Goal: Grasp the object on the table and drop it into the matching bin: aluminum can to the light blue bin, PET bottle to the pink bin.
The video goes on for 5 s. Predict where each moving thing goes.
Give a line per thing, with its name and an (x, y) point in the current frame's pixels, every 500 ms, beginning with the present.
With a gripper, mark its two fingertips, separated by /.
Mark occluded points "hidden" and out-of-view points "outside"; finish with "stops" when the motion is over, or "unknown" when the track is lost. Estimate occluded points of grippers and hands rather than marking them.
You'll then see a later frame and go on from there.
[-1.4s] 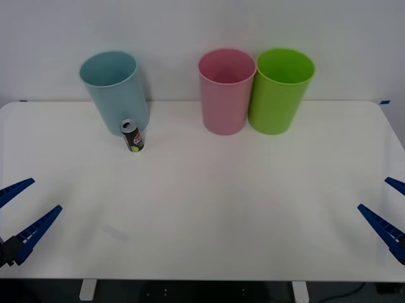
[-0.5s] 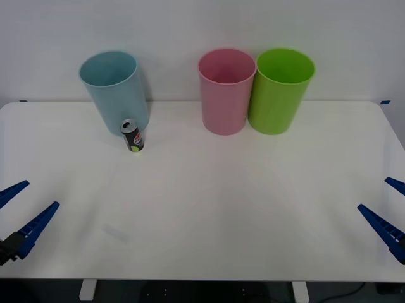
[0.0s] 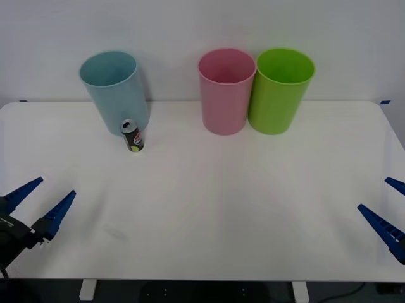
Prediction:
robot's left gripper: (70, 192)/(39, 180) (86, 181)/(54, 175) (101, 174)/(68, 173) (118, 167)/(84, 168) (128, 161)/(95, 162) (138, 155)/(105, 156) (147, 146)/(115, 147) (149, 136)/(118, 138) (149, 132)/(117, 133) (148, 132)/(116, 133) (138, 132)/(126, 132)

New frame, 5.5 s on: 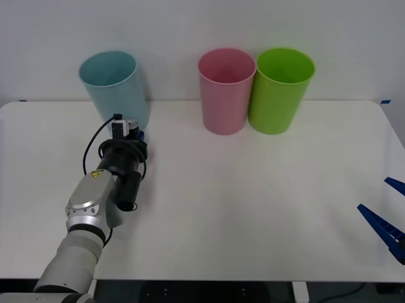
black Pepsi can: (134, 136) (122, 141) (109, 139) (96, 137) (88, 126) (83, 97) (80, 67) (82, 46) (89, 37) (94, 31) (96, 31)
robot's left gripper: (134, 133)/(132, 133) (123, 137)/(122, 137) (115, 138)/(113, 138) (101, 133)/(99, 133) (94, 119)/(92, 119) (89, 86)/(87, 86) (87, 58)/(85, 58) (88, 36)/(86, 36) (94, 29)/(92, 29) (100, 24)/(98, 24) (102, 24)/(98, 23)

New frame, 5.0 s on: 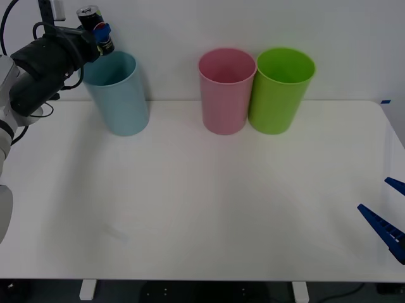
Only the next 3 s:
robot's left gripper: (102, 24)/(98, 23) (115, 24)/(86, 21) (116, 26)/(84, 25) (105, 37)/(77, 35) (82, 62)/(54, 57) (55, 94)/(27, 82) (35, 124)/(4, 105)

